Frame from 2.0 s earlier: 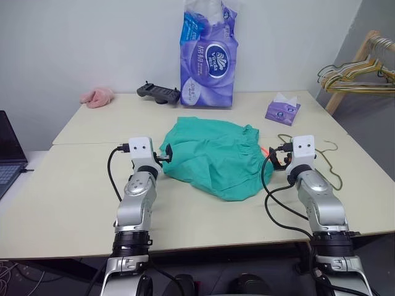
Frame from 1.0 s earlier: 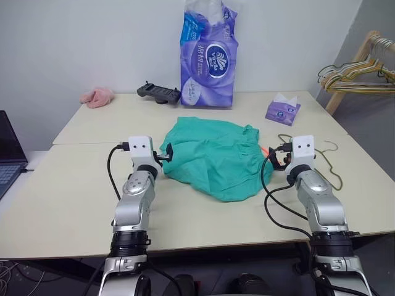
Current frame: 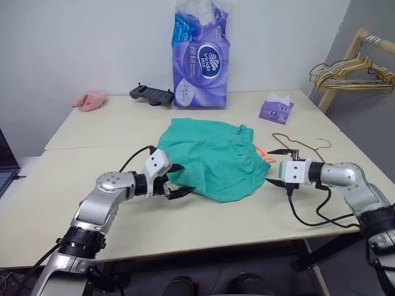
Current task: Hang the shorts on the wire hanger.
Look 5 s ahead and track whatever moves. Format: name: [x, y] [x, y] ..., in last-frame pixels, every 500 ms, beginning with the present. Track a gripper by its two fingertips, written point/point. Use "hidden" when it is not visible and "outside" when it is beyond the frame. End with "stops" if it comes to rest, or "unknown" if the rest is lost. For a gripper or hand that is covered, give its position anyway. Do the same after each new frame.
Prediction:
green shorts with orange drawstring: [212, 158] [210, 158] [205, 161] [202, 162] [201, 160] [198, 158] [194, 113] [191, 126] [187, 158] [188, 188] [187, 199]
olive green wire hanger: [310, 157] [308, 156] [304, 155] [300, 154] [300, 154] [302, 153] [308, 148] [306, 148] [312, 154] stops
left gripper: [185, 168]/[195, 188] [185, 165]/[196, 183] [184, 175]/[193, 192] [180, 181]/[188, 197] [182, 184]/[185, 191] [162, 189]/[163, 191] [142, 92]/[143, 97] [136, 137]/[137, 140] [138, 192]/[138, 194] [145, 244]/[145, 246] [143, 258]/[143, 261]
right gripper: [265, 179]/[267, 153] [267, 180]/[265, 156] [261, 179]/[257, 157] [257, 178]/[249, 160] [255, 169]/[251, 161] [258, 168]/[258, 166] [248, 101]/[248, 98] [238, 119]/[238, 117] [239, 169]/[239, 167] [252, 208]/[252, 206] [255, 226]/[255, 223]

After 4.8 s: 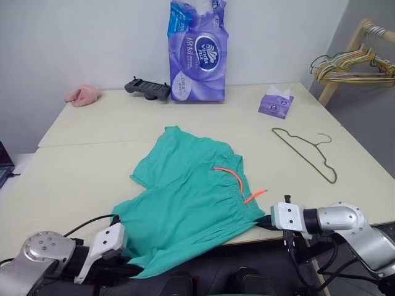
green shorts with orange drawstring: [186, 201] [188, 197] [179, 118] [174, 89] [179, 138] [185, 167] [189, 182] [190, 188] [190, 190] [185, 190] [184, 192]
olive green wire hanger: [311, 152] [312, 150] [313, 147] [305, 141] [307, 145] [312, 148] [312, 148] [312, 148] [312, 148] [307, 146] [306, 146]
left gripper: [143, 268]/[143, 270] [143, 244]/[143, 246] [122, 85]/[123, 87] [122, 77]/[122, 80] [123, 160]/[123, 162] [132, 197]/[132, 199] [137, 224]/[137, 226] [137, 220]/[138, 235] [144, 192]/[144, 212] [158, 196]/[158, 217] [143, 222]/[139, 241]
right gripper: [254, 223]/[254, 221] [256, 230]/[256, 226] [245, 110]/[245, 108] [238, 93]/[239, 90] [232, 162]/[232, 160] [241, 205]/[242, 202] [249, 229]/[251, 225] [252, 249]/[249, 234] [255, 255]/[248, 223] [237, 218]/[239, 189] [227, 219]/[228, 208]

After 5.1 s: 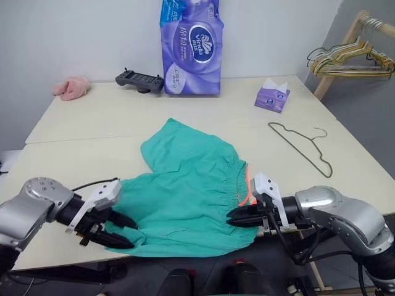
green shorts with orange drawstring: [184, 192] [185, 194] [185, 196] [184, 197] [185, 198] [184, 198] [183, 199] stops
olive green wire hanger: [306, 146] [308, 146] [309, 147] [308, 146] [308, 146] [307, 146] [305, 146] [305, 146] [305, 146] [303, 146] [297, 147]
left gripper: [138, 228]/[134, 247] [147, 218]/[143, 238] [156, 208]/[152, 229] [181, 174]/[185, 192] [223, 148]/[237, 167] [239, 143]/[255, 163] [249, 142]/[264, 164] [248, 146]/[263, 169] stops
right gripper: [226, 221]/[226, 215] [230, 213]/[230, 207] [233, 205]/[234, 199] [250, 188]/[251, 183] [284, 162]/[287, 158] [303, 161]/[310, 155] [318, 165]/[330, 157] [317, 161]/[337, 153] [324, 167]/[344, 163] [323, 166]/[331, 164] [322, 167]/[325, 165]

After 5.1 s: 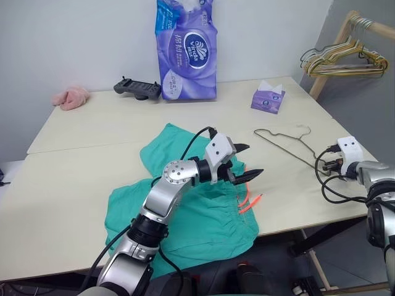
olive green wire hanger: [295, 147] [314, 111] [286, 110] [258, 113] [243, 112] [234, 111] [231, 111] [228, 112] [236, 122] [241, 128] [241, 132]
left gripper: [250, 146]/[264, 170] [223, 120]/[240, 138] [216, 112]/[231, 129] [217, 121]/[230, 140] [214, 129]/[224, 150] [211, 136]/[219, 156] [207, 135]/[211, 147] [202, 134]/[204, 138] [204, 132]/[204, 135] stops
right gripper: [322, 168]/[325, 165] [346, 130]/[347, 128] [332, 112]/[334, 108] [304, 97]/[305, 94] [289, 89]/[290, 85] [282, 83]/[284, 77] [277, 99]/[283, 80] [273, 115]/[283, 83] [273, 131]/[280, 101] [272, 135]/[275, 107] [274, 133]/[276, 112]

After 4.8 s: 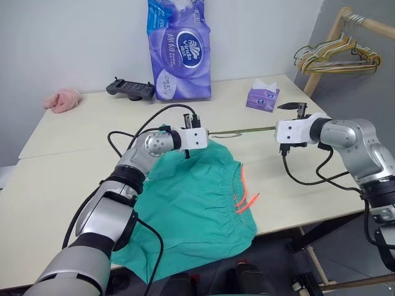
olive green wire hanger: [241, 131] [241, 133] [241, 133] [240, 135] [272, 137] [295, 179] [298, 202] [296, 207] [293, 211] [277, 200] [262, 190]
left gripper: [206, 133]/[206, 135] [206, 134]/[206, 137] [206, 134]/[206, 136] [207, 120]/[210, 142] [191, 126]/[197, 153] [199, 156]/[208, 181] [189, 191]/[197, 217] [193, 189]/[204, 213] [196, 184]/[207, 208] [196, 181]/[207, 204] [195, 177]/[207, 200]
right gripper: [274, 134]/[277, 107] [274, 132]/[275, 118] [276, 130]/[275, 124] [276, 129]/[276, 125] [306, 148]/[307, 145] [323, 221]/[325, 216] [326, 255]/[329, 250] [323, 260]/[325, 256] [317, 266]/[320, 263] [294, 252]/[296, 249] [276, 237]/[277, 234]

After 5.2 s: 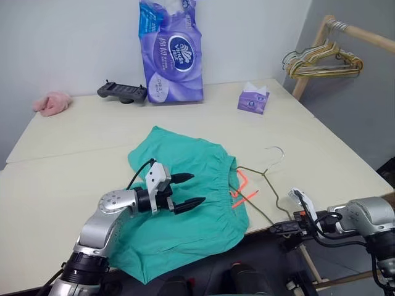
green shorts with orange drawstring: [175, 203] [183, 199] [189, 189] [196, 173] [193, 163] [191, 163] [187, 163] [187, 162] [186, 163] [186, 165] [186, 167]
olive green wire hanger: [257, 186] [254, 173] [252, 154] [248, 123] [230, 111] [220, 109] [210, 110] [207, 109] [207, 107] [208, 105] [210, 103]
left gripper: [194, 176]/[206, 198] [194, 175]/[206, 197] [188, 150]/[199, 174] [178, 110]/[190, 136] [173, 87]/[185, 112] [181, 96]/[189, 123] [180, 103]/[188, 128] [180, 112]/[184, 122] [181, 118]/[183, 122] [182, 121]/[184, 124] [183, 124]/[184, 127]
right gripper: [269, 231]/[271, 228] [267, 215]/[269, 213] [267, 192]/[269, 189] [267, 157]/[268, 155] [264, 128]/[265, 126] [258, 116]/[259, 113] [249, 110]/[250, 107] [247, 110]/[248, 107] [246, 118]/[249, 113] [245, 140]/[252, 129] [243, 162]/[255, 145]

